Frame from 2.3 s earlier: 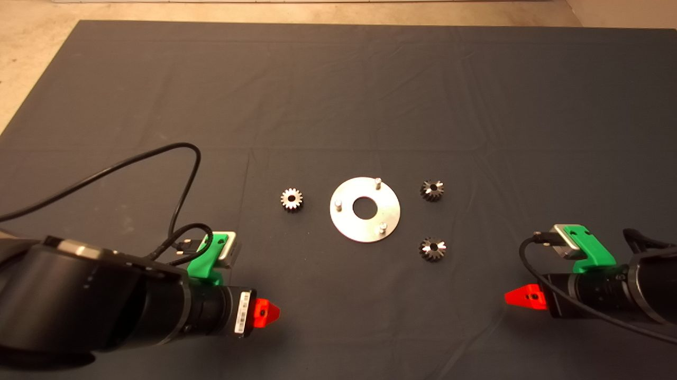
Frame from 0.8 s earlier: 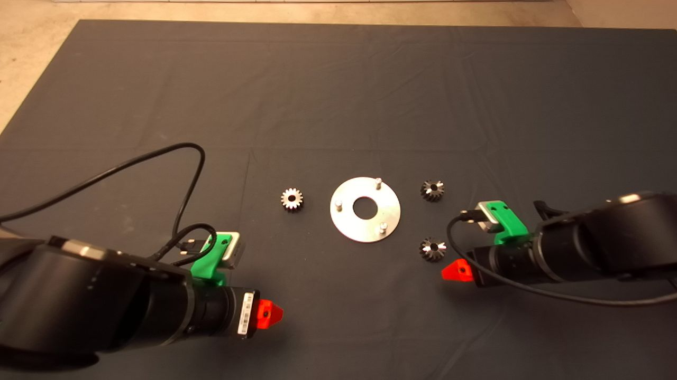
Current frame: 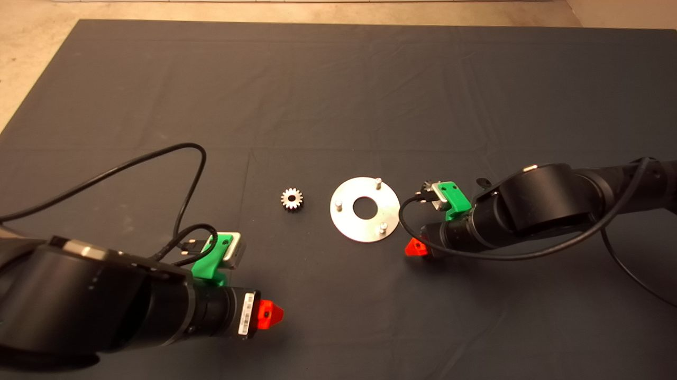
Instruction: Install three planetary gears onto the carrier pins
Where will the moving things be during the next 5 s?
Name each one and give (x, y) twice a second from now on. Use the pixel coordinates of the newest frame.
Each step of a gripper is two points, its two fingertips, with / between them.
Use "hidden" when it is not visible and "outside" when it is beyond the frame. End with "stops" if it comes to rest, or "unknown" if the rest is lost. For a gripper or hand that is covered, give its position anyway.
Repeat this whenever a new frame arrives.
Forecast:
robot's right gripper: (412, 253)/(457, 247) (410, 251)/(451, 244) (410, 250)/(449, 243) (411, 250)/(448, 243) (411, 252)/(447, 245) (413, 260)/(446, 253) (416, 261)/(444, 255) (416, 261)/(444, 254) (421, 258)/(445, 253) stops

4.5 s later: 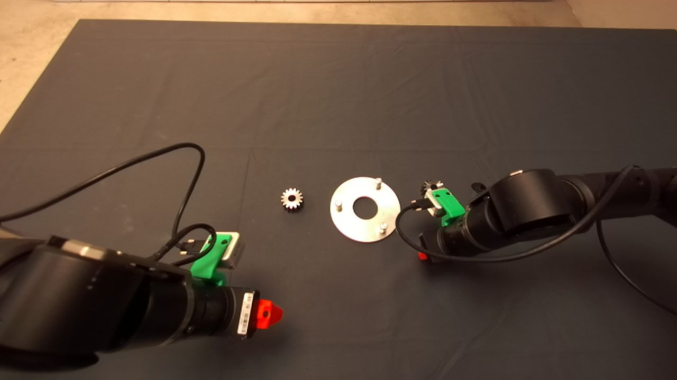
robot's right gripper: (425, 257)/(444, 252) (425, 256)/(443, 252) (426, 256)/(442, 253) (427, 259)/(442, 255) (427, 251)/(442, 246) (416, 242)/(431, 236) (392, 228)/(407, 222) (386, 226)/(401, 220) stops

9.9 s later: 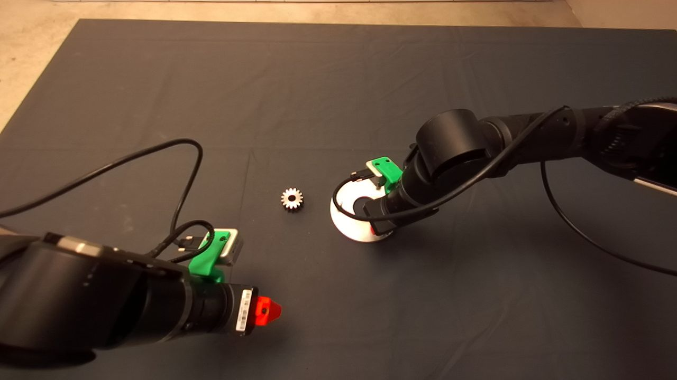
robot's right gripper: (380, 231)/(394, 226) (380, 231)/(394, 226) (382, 231)/(396, 226) (382, 232)/(396, 226) (382, 231)/(396, 226) (382, 232)/(396, 226) (381, 232)/(397, 226) (381, 232)/(397, 226) (380, 232)/(399, 226) (378, 233)/(401, 224) (382, 209)/(408, 199)

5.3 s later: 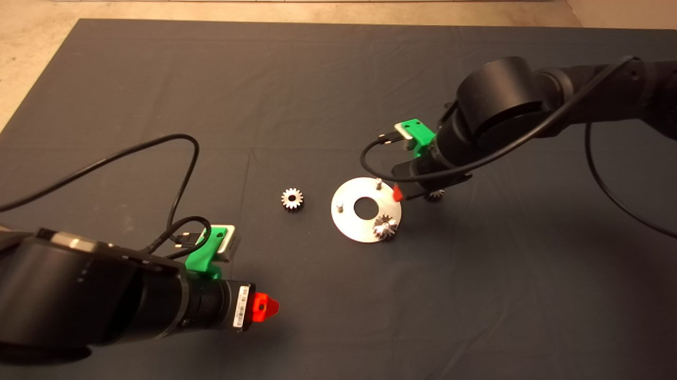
robot's right gripper: (404, 196)/(431, 189) (441, 191)/(471, 185) (454, 195)/(487, 189) (452, 209)/(485, 203) (450, 206)/(481, 199) (438, 202)/(469, 195) (432, 201)/(463, 195) (428, 204)/(458, 198) (425, 202)/(455, 196) stops

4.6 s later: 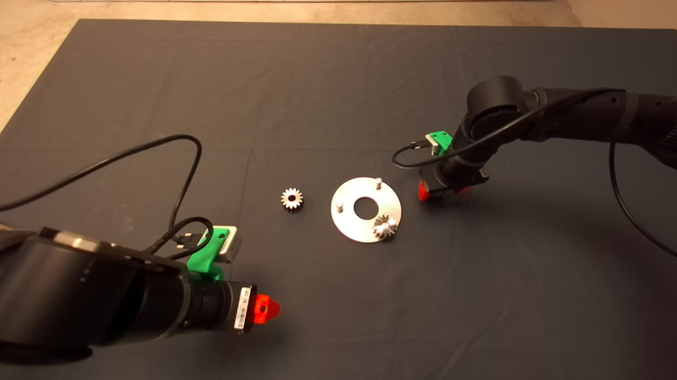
robot's right gripper: (425, 198)/(455, 193) (427, 197)/(456, 192) (427, 197)/(456, 192) (426, 196)/(455, 191) (423, 195)/(452, 191) (420, 194)/(444, 191) (424, 193)/(442, 191) (425, 193)/(441, 191) (425, 193)/(441, 191) (425, 194)/(439, 192) (412, 174)/(427, 173)

